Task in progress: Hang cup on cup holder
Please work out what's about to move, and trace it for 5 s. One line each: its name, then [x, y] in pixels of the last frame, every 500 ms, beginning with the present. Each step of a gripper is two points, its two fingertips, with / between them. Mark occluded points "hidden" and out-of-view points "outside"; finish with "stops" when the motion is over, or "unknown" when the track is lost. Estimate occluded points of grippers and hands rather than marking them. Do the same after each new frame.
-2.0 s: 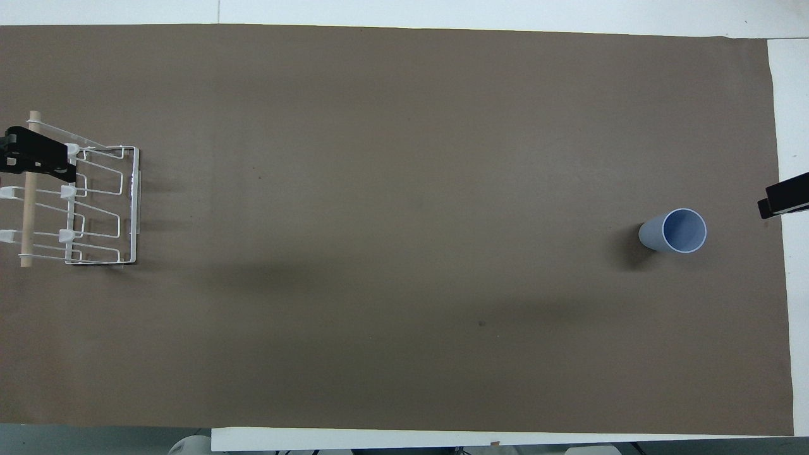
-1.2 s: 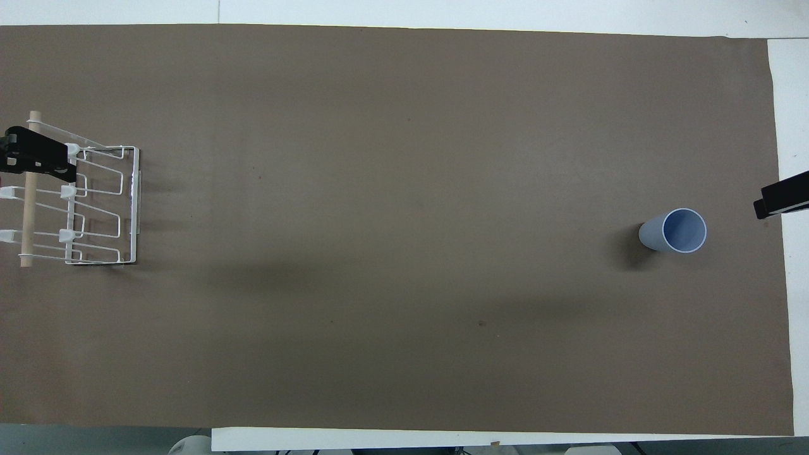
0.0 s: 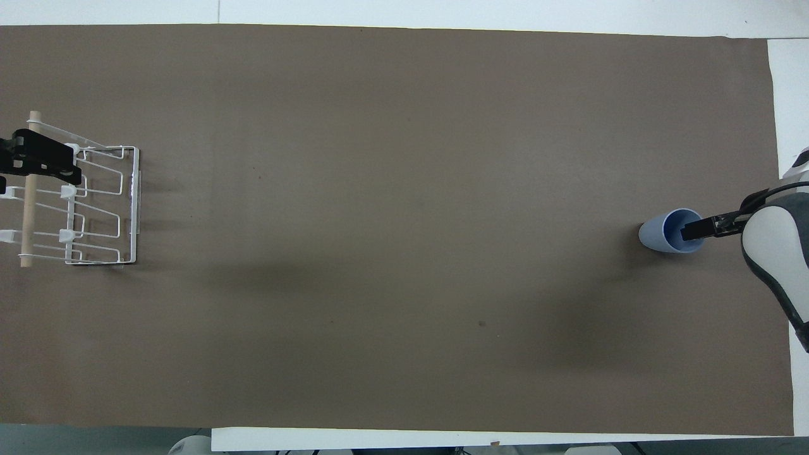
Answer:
blue plastic cup: [674, 231] [674, 231] [669, 235] [585, 220] [423, 212] [331, 229] [304, 239] [301, 240] [302, 239] [273, 244] [205, 238]
robot's left gripper: [71, 177]/[1, 186] [76, 183]/[7, 194] [82, 189]/[13, 207] [127, 183]/[74, 228] [182, 167]/[161, 232] [239, 170]/[235, 237] [261, 193]/[262, 258] [281, 216]/[280, 276] [288, 218]/[288, 264] [257, 220]/[253, 264] [173, 209]/[163, 250]
robot's right gripper: [728, 226]/[683, 233] [703, 229]/[676, 235] [686, 232]/[684, 232] [597, 209]/[596, 210] [431, 214]/[429, 213] [350, 246]/[348, 244] [327, 253]/[325, 251] [328, 251]/[326, 250] [329, 250]/[328, 248] [382, 223]/[361, 208] [618, 192]/[569, 177]

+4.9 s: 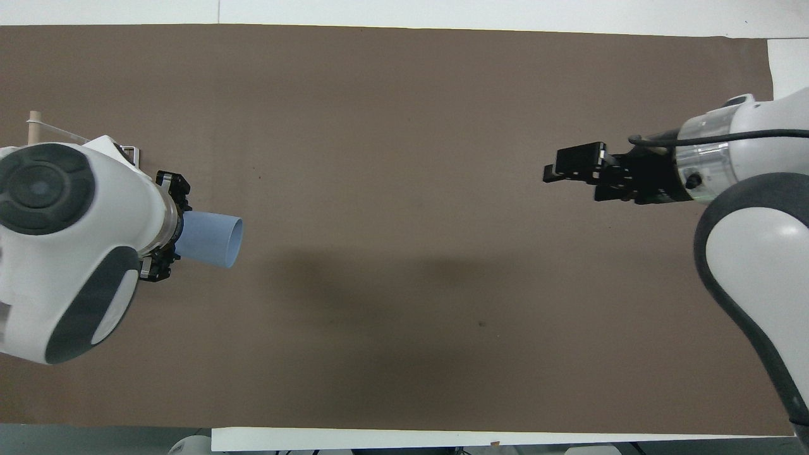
blue plastic cup: [205, 238] hidden [40, 144] [43, 139] [62, 143] [92, 157] [94, 161] hidden [94, 161] stops
robot's left gripper: [188, 210]/[180, 252] [82, 188]/[67, 229] [3, 130]/outside [19, 109]/[8, 154] [39, 113]/[28, 154] [54, 96]/[37, 148] [88, 129]/[67, 177] [68, 143]/[21, 185] [106, 174]/[46, 208] [112, 211]/[43, 224] [84, 193]/[14, 196]
robot's right gripper: [582, 191]/[539, 173] [762, 204]/[692, 192] [802, 213]/[724, 210] [804, 210]/[727, 208] [808, 210]/[731, 208] outside/[732, 208] outside/[738, 215] stops

